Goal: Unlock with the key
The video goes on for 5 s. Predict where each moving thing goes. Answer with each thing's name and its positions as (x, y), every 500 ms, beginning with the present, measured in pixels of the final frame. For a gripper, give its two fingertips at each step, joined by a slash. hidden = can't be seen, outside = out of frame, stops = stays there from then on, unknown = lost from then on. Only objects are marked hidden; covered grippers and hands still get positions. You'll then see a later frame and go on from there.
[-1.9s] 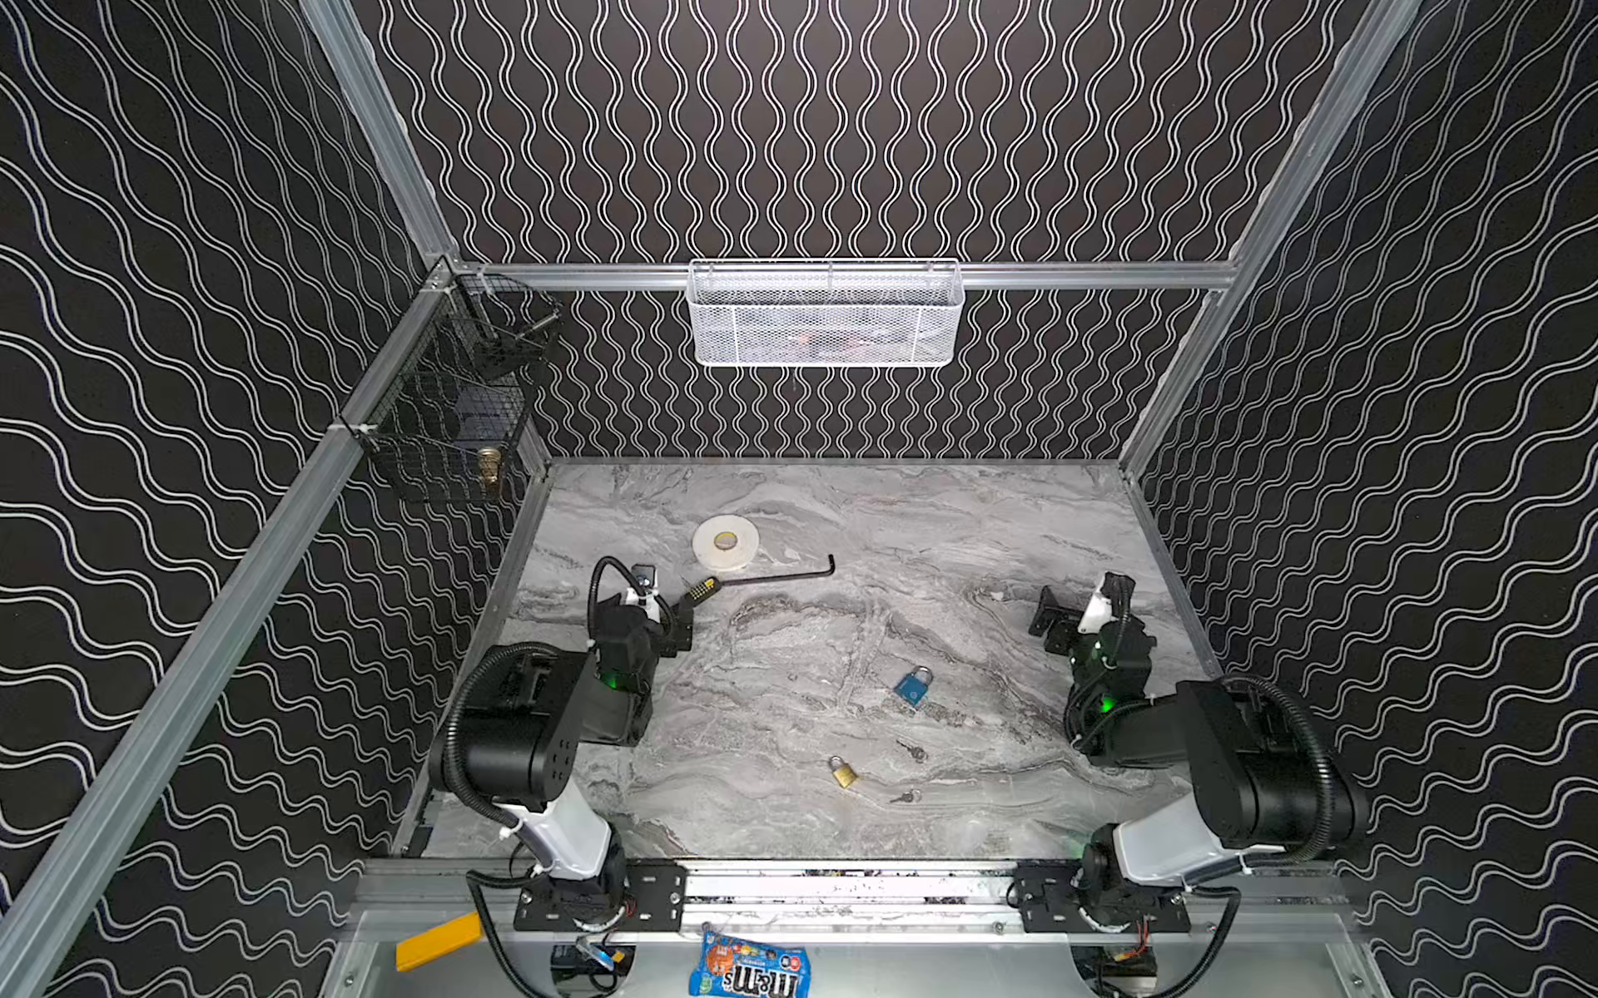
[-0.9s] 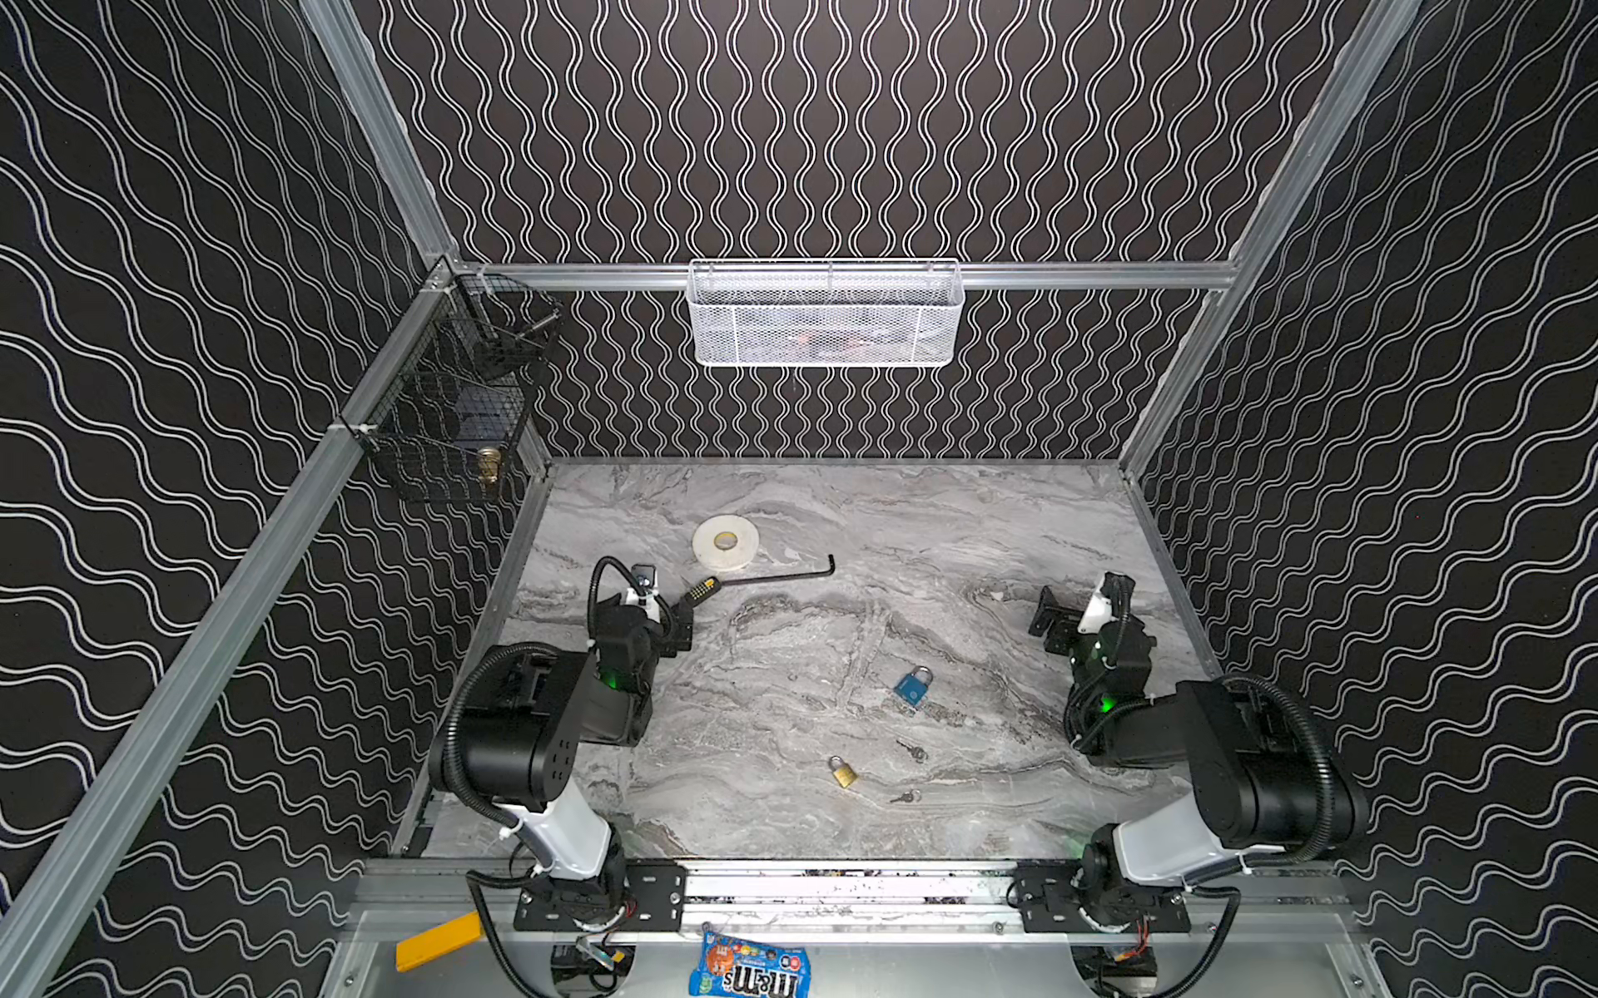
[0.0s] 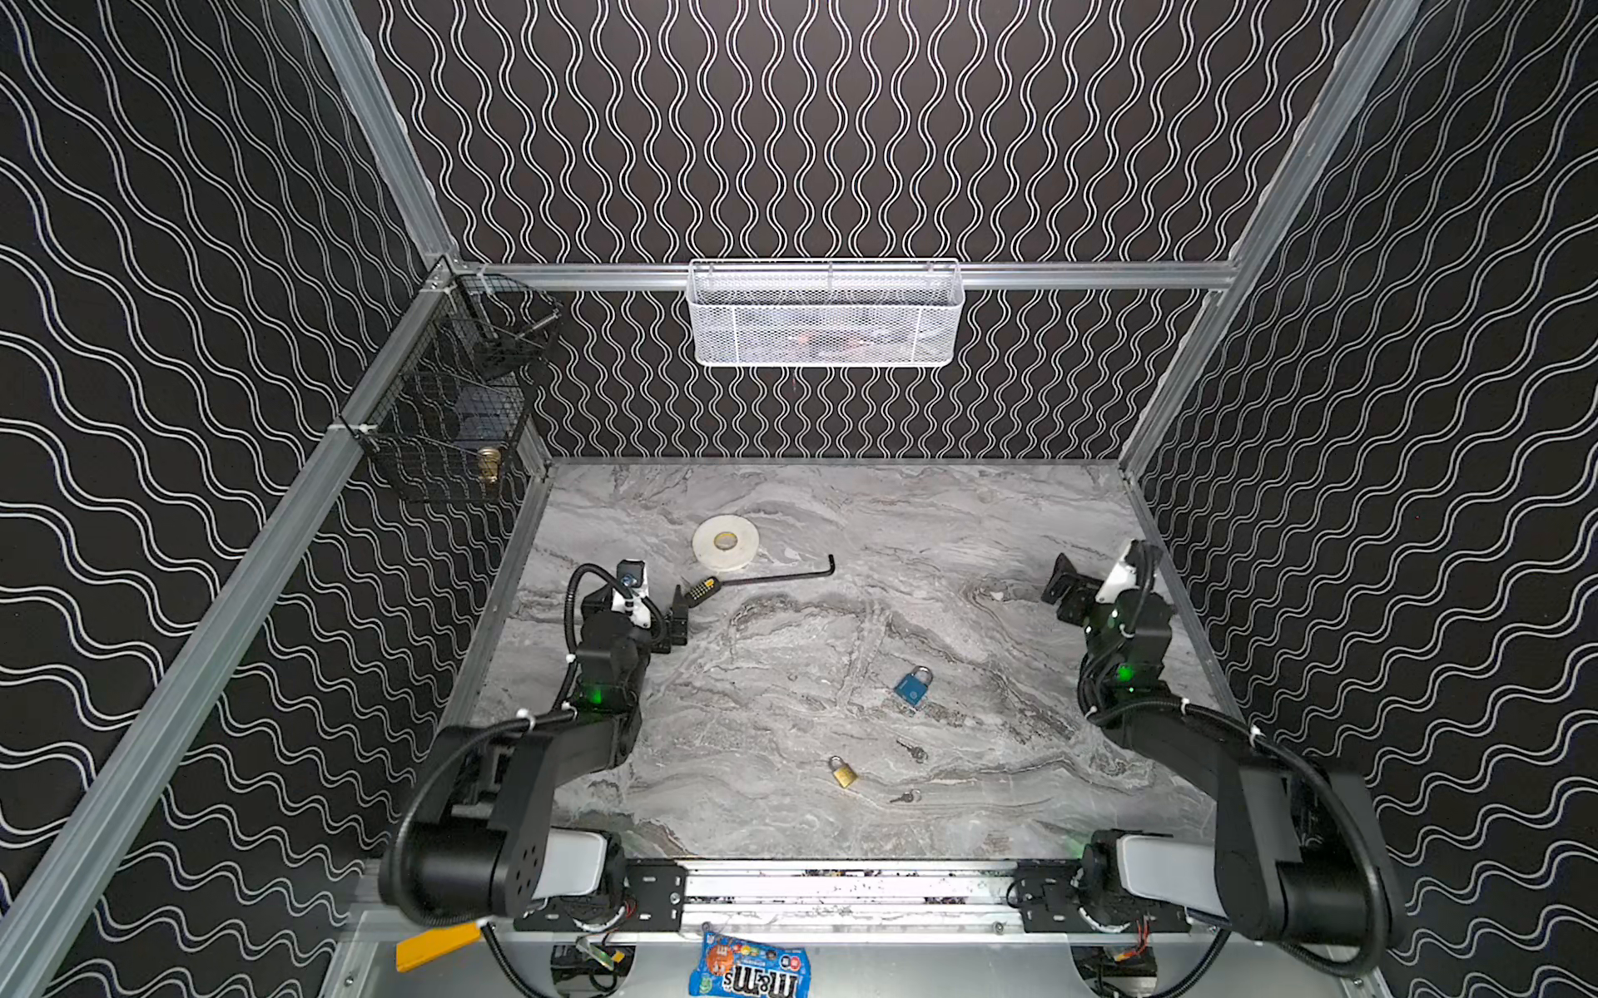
robot's left gripper: (615, 584)/(678, 589) (602, 573)/(664, 559) (630, 610)/(681, 584) (699, 620)/(751, 605) (748, 659)/(803, 652) (778, 692)/(835, 690) (773, 705)/(830, 701) stops
robot's right gripper: (1070, 558)/(1132, 576) (1061, 543)/(1111, 571) (1031, 574)/(1071, 601) (972, 605)/(1015, 622) (928, 656)/(976, 665) (907, 712)/(951, 713) (895, 767)/(928, 763) (898, 792)/(920, 788) (900, 794)/(915, 791) stops

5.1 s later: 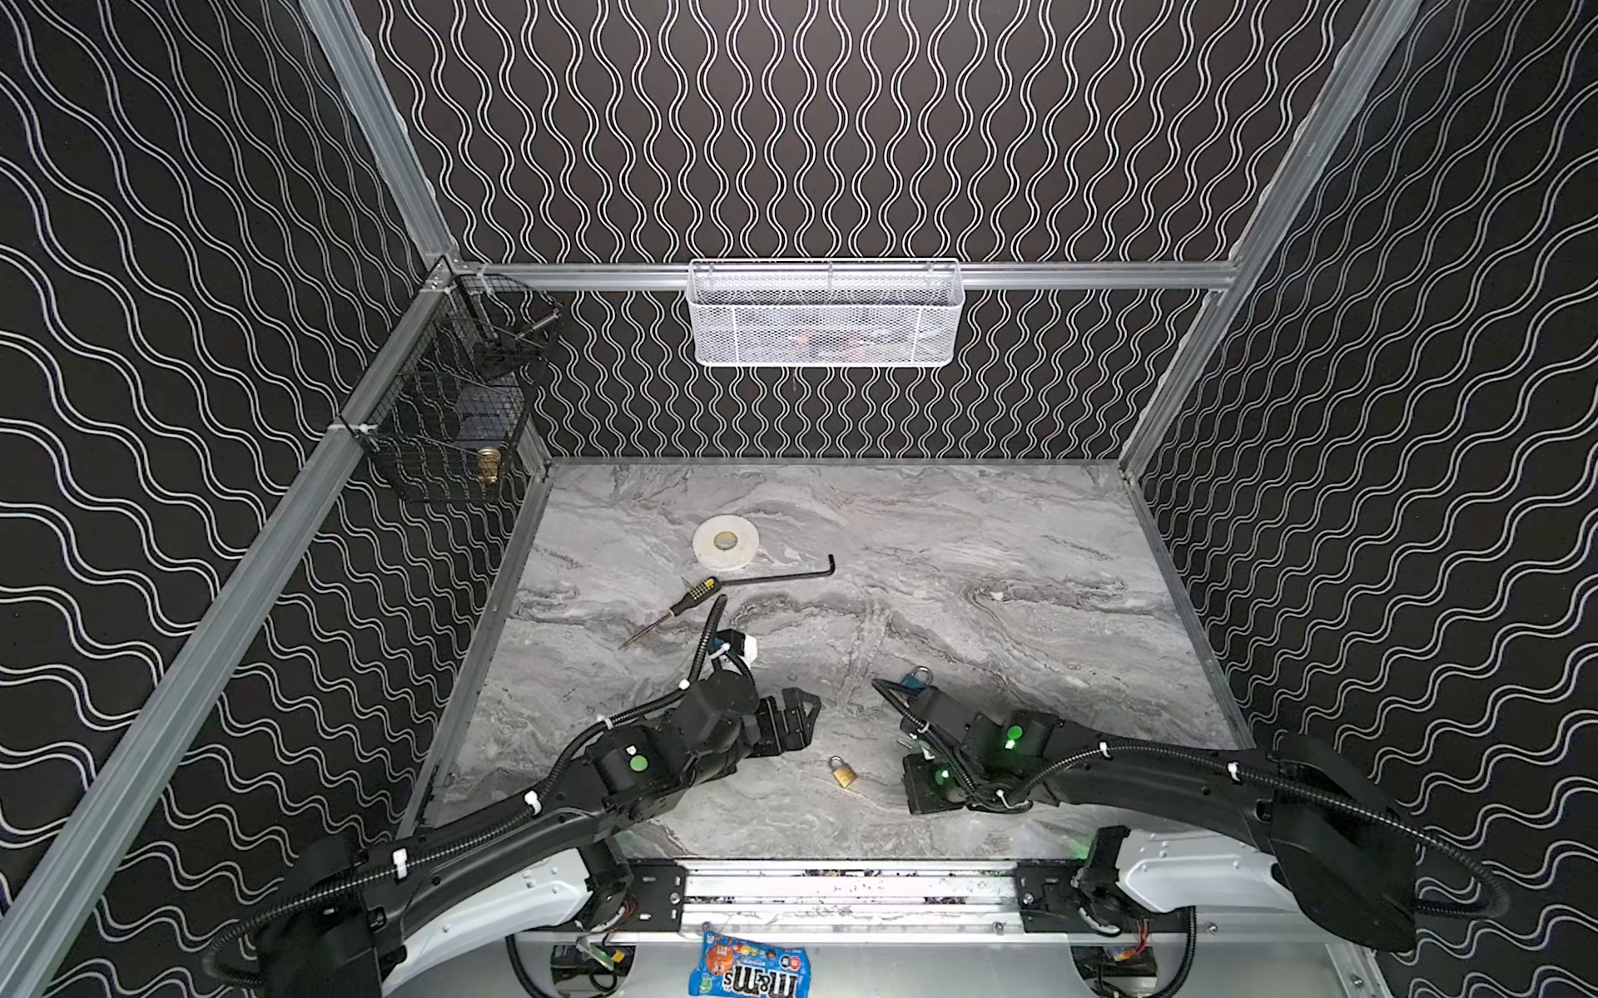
small silver key: (904, 796) (881, 753) (861, 714) (839, 676) (815, 652) (803, 645) (806, 637) (812, 624) (814, 615) stops
robot's left gripper: (763, 710)/(819, 703) (775, 702)/(828, 689) (780, 685)/(826, 662) (798, 675)/(826, 639) (807, 651)/(827, 610) (810, 641)/(824, 601) (808, 642)/(821, 603) (771, 623)/(802, 598) (735, 623)/(780, 633) (784, 624)/(814, 653) (807, 616)/(825, 637)
robot's right gripper: (902, 787)/(903, 787) (880, 749)/(880, 749) (862, 710)/(862, 710) (844, 670)/(845, 670) (812, 643)/(812, 643) (803, 641)/(803, 641) (801, 637)/(801, 637) (816, 622)/(816, 622) (823, 610)/(823, 610) stops

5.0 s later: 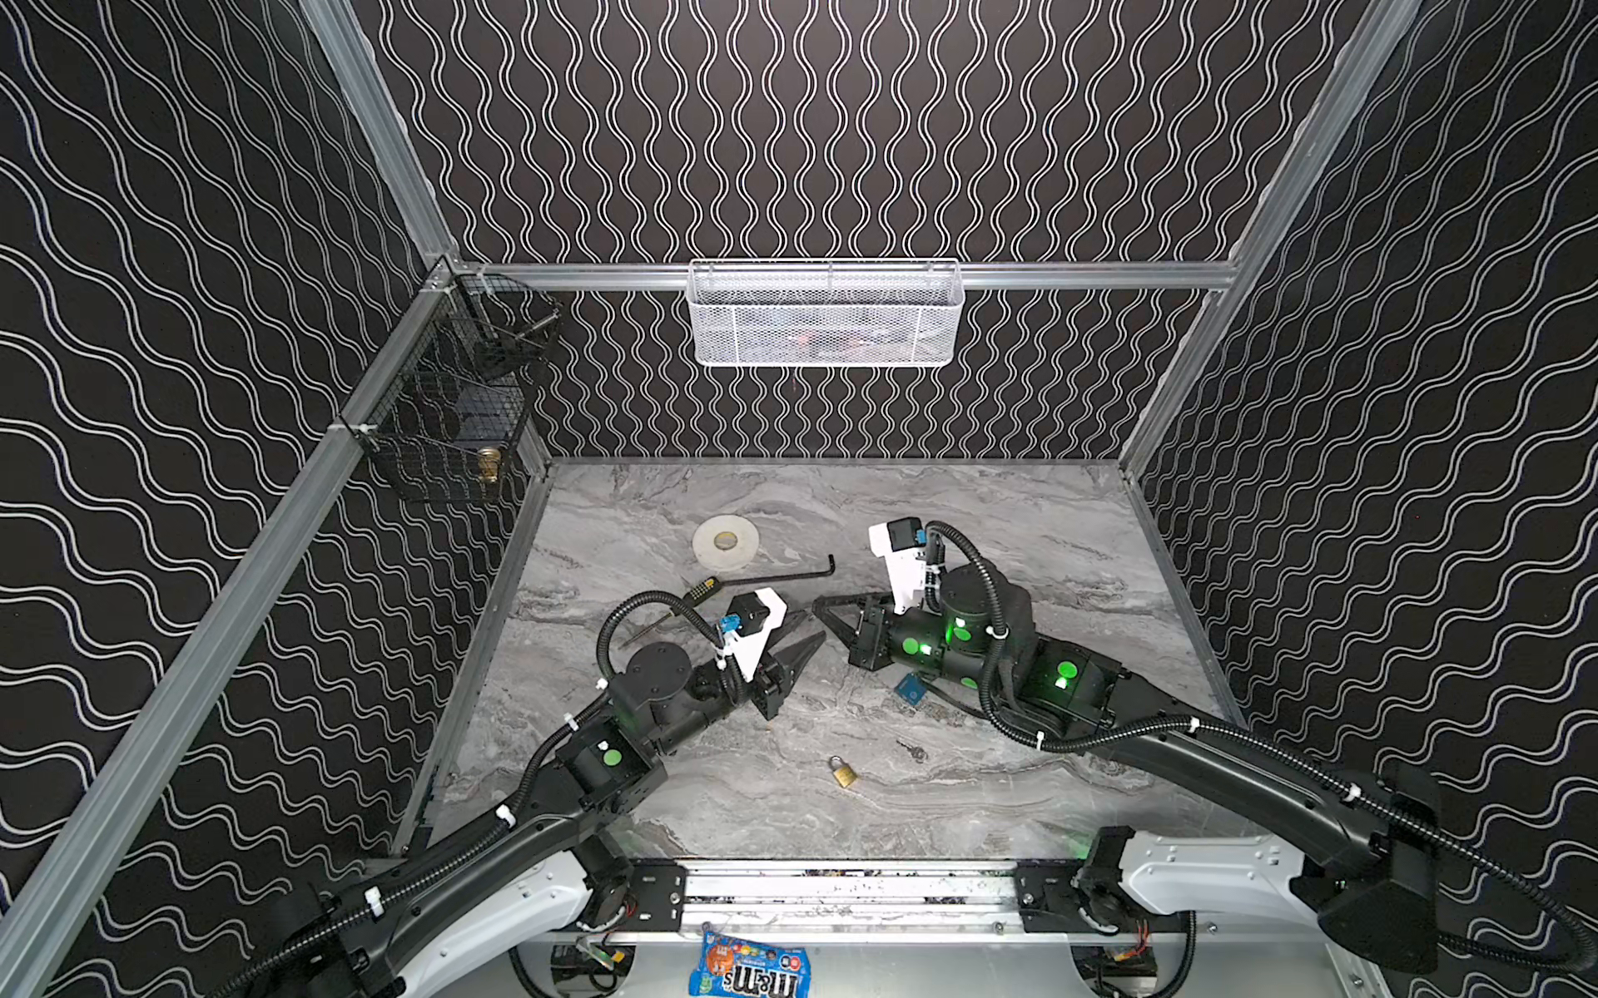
small silver key: (809, 606) (810, 605) (812, 604) (814, 604) (814, 604) (815, 600) (823, 597) (850, 614) stops
robot's left gripper: (807, 616)/(825, 637) (821, 623)/(827, 631) (820, 625)/(826, 633) (823, 631)/(830, 640) (821, 623)/(830, 636) (830, 623)/(831, 625) (841, 623)/(842, 624) (857, 631)/(858, 632) stops
robot's right gripper: (816, 603)/(816, 603) (815, 605)/(816, 605) (818, 604)/(818, 604) (819, 602)/(819, 602) (817, 604)/(817, 603) (817, 605)/(817, 605) (831, 581)/(841, 578) (852, 624)/(859, 610) stops

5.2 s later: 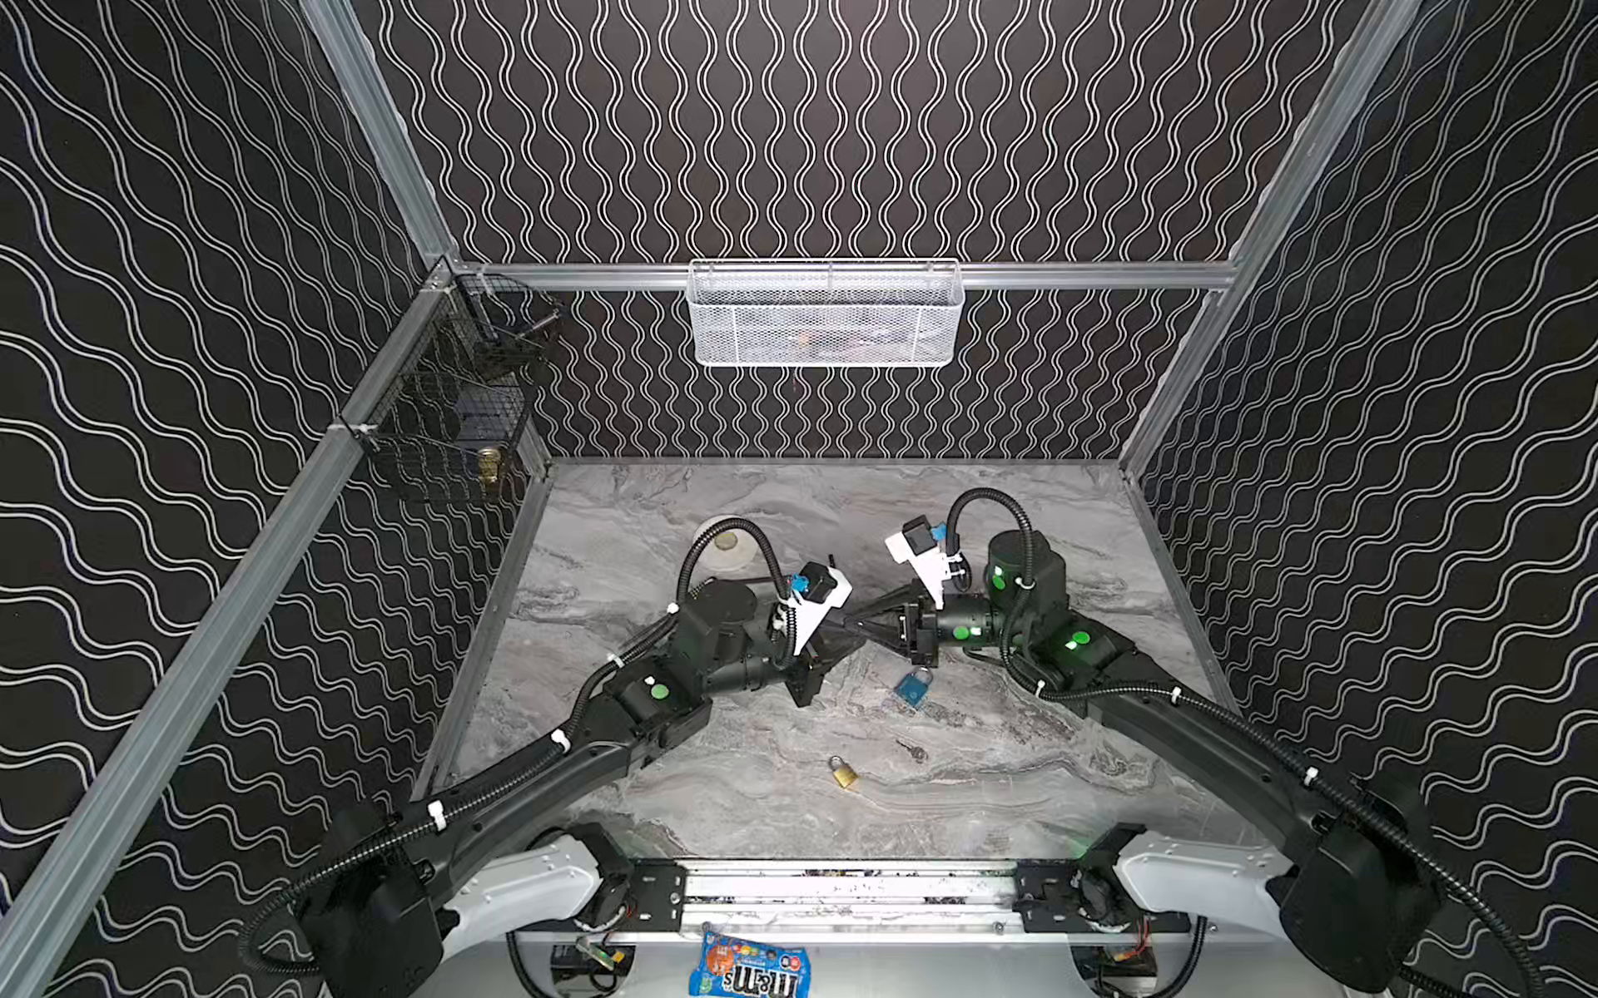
small silver key: (842, 621) (859, 618) (871, 609) (874, 591) (873, 579) (871, 579) (872, 576) (874, 580) (873, 602) (872, 623) (872, 637)
robot's left gripper: (865, 639)/(866, 640) (866, 638)/(867, 639) (823, 612)/(854, 639) (837, 584)/(855, 581) (863, 583)/(870, 580) (859, 580)/(863, 579) (863, 577)/(866, 576) (871, 574)/(871, 573) (860, 594)/(861, 594) (864, 622)/(865, 622) (871, 630)/(872, 631)
robot's right gripper: (848, 620)/(849, 616) (851, 618)/(852, 617) (875, 592)/(875, 592) (877, 578)/(877, 578) (879, 566)/(879, 566) (878, 571)/(878, 571) (879, 568)/(879, 568) (883, 564)/(883, 564) (898, 565)/(909, 562) (884, 637)/(890, 626) (878, 643)/(880, 634)

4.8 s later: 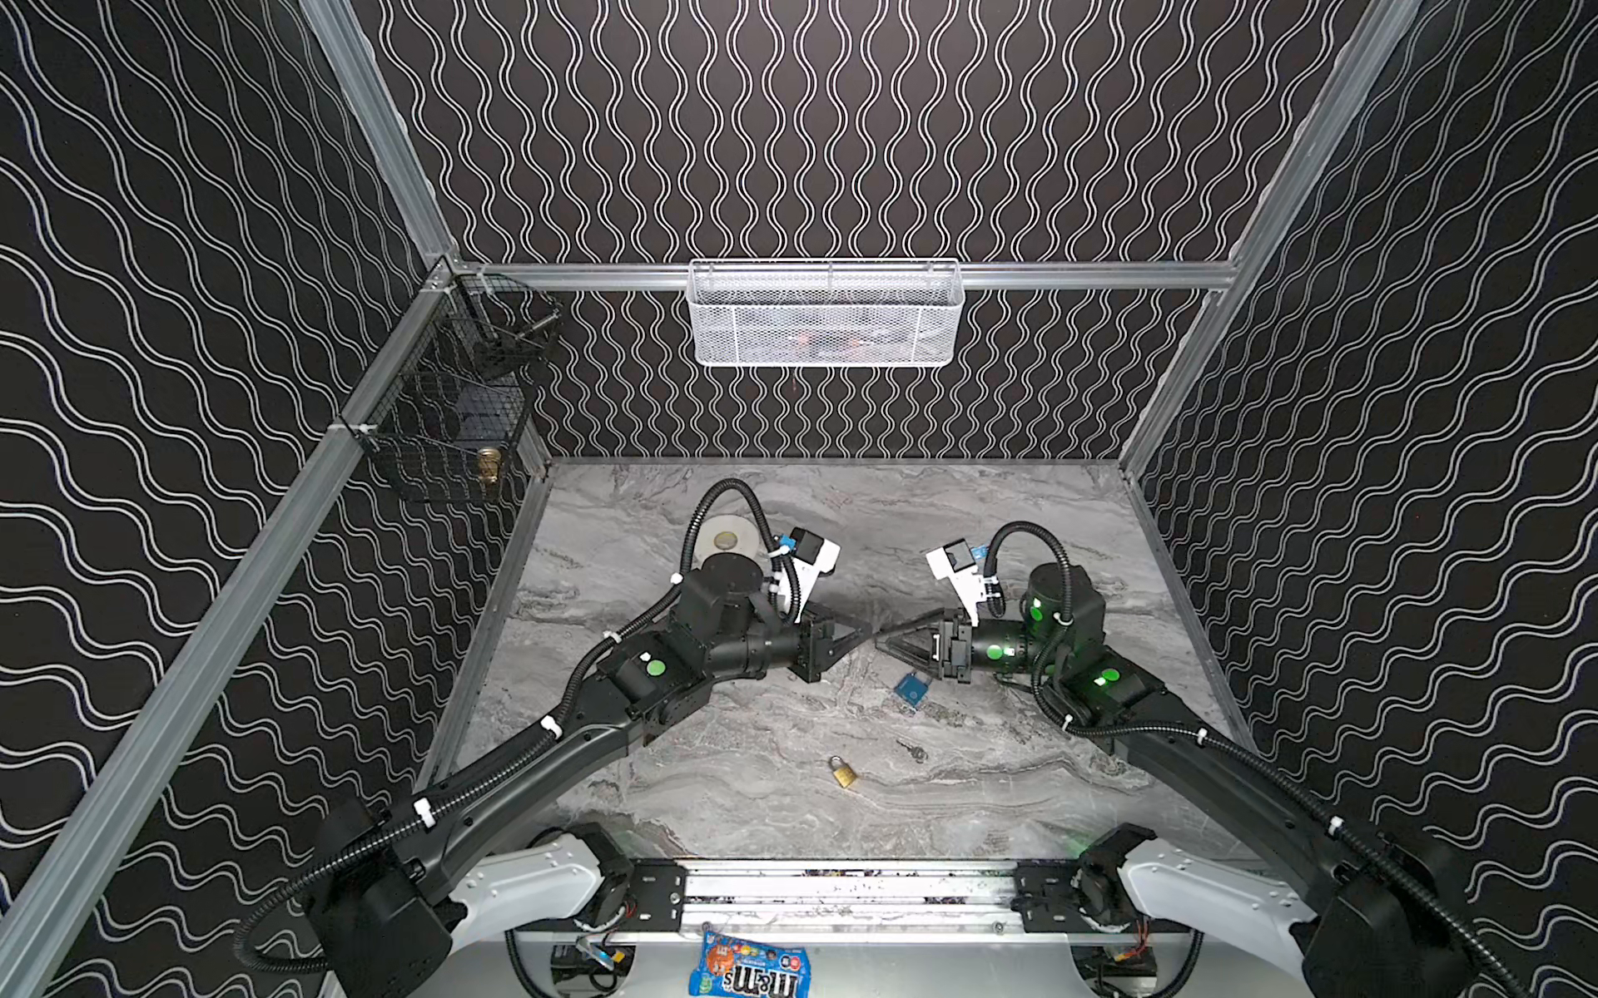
small silver key: (871, 636) (874, 639) (876, 639) (879, 641) (895, 675) (911, 709) (916, 720) hidden hidden hidden hidden
robot's left gripper: (870, 629)/(870, 630) (874, 632)/(875, 632) (875, 633)/(876, 633) (869, 624)/(887, 634) (835, 629)/(871, 632) (824, 733)/(869, 733) (827, 770)/(871, 769) (829, 781)/(868, 781) (842, 773)/(874, 774) stops
robot's right gripper: (879, 642)/(882, 633) (877, 645)/(878, 640) (880, 646)/(880, 645) (881, 645)/(881, 645) (897, 649)/(898, 649) (917, 703)/(917, 703) (919, 716)/(919, 716) (922, 702)/(923, 702) (931, 693)/(931, 694) stops

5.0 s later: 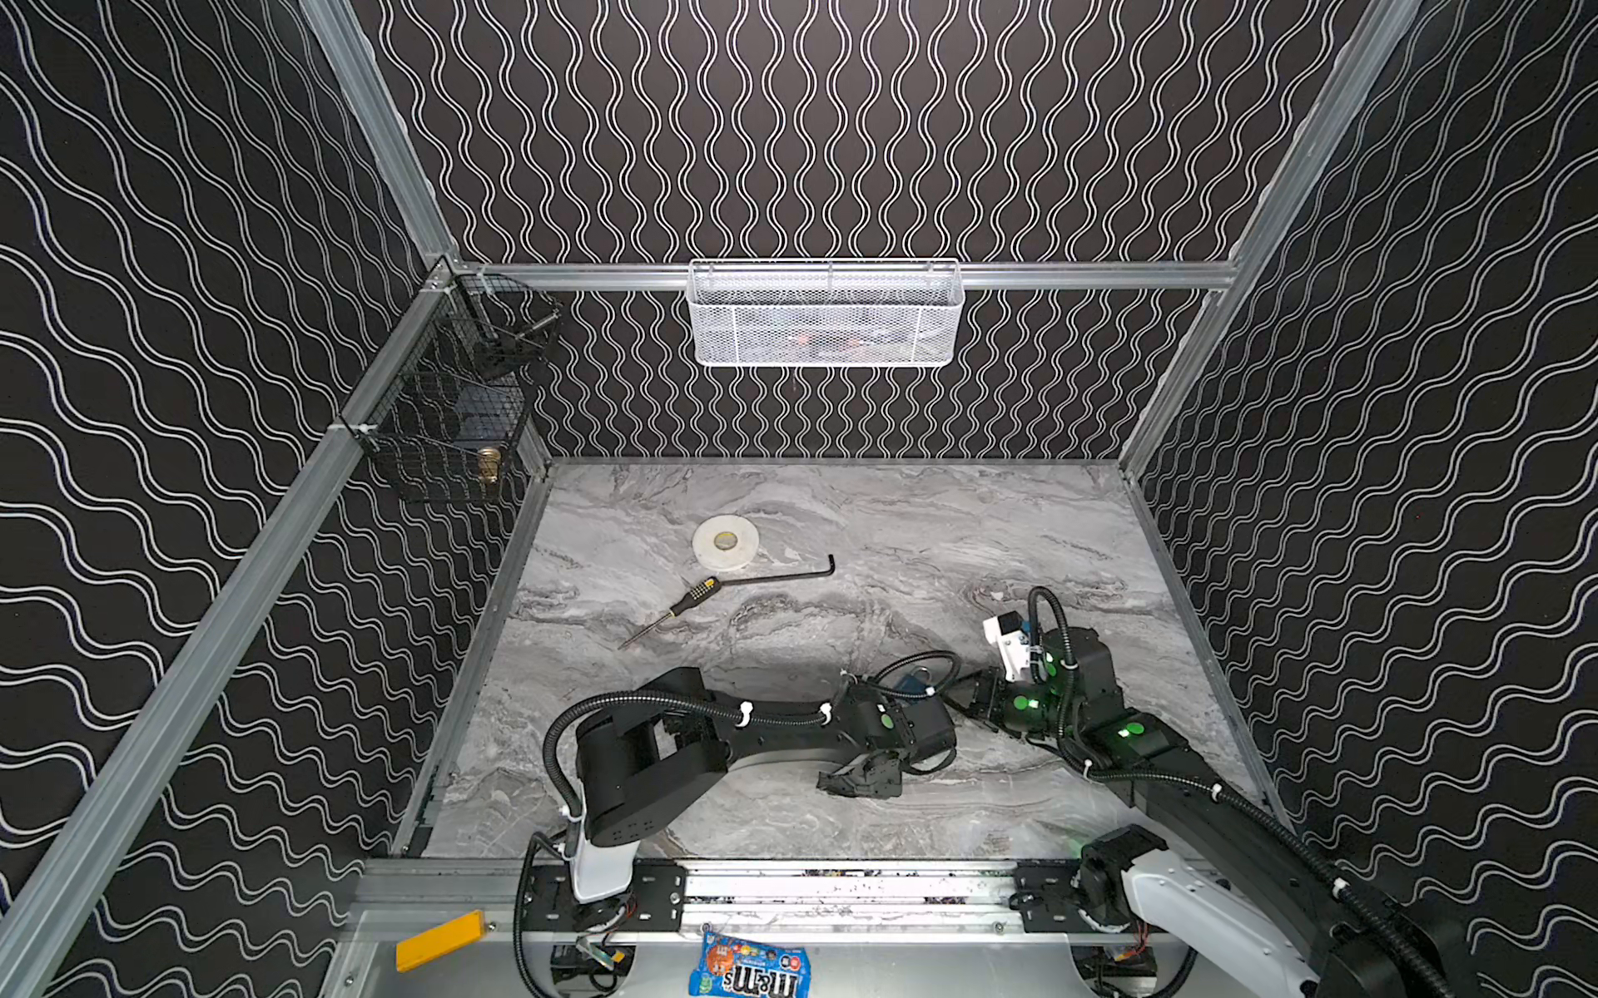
small silver key: hidden hidden (915, 686) (864, 680) (824, 663) (814, 657) (814, 650) (809, 650) (809, 652) (810, 639) (811, 639)
robot's left gripper: (841, 778)/(865, 780) (841, 777)/(858, 777) (807, 721)/(823, 716) (795, 662)/(808, 652) (794, 651)/(805, 639) (799, 649)/(809, 636) (800, 647)/(811, 635) (796, 647)/(806, 635) (788, 634)/(798, 622) stops
robot's right gripper: (935, 687)/(936, 687) (936, 685)/(936, 685) (923, 684)/(924, 684) (868, 683)/(868, 683) (827, 668)/(827, 668) (816, 659)/(817, 659) (812, 649)/(813, 649) (805, 653)/(809, 653) (816, 648)/(825, 647) stops

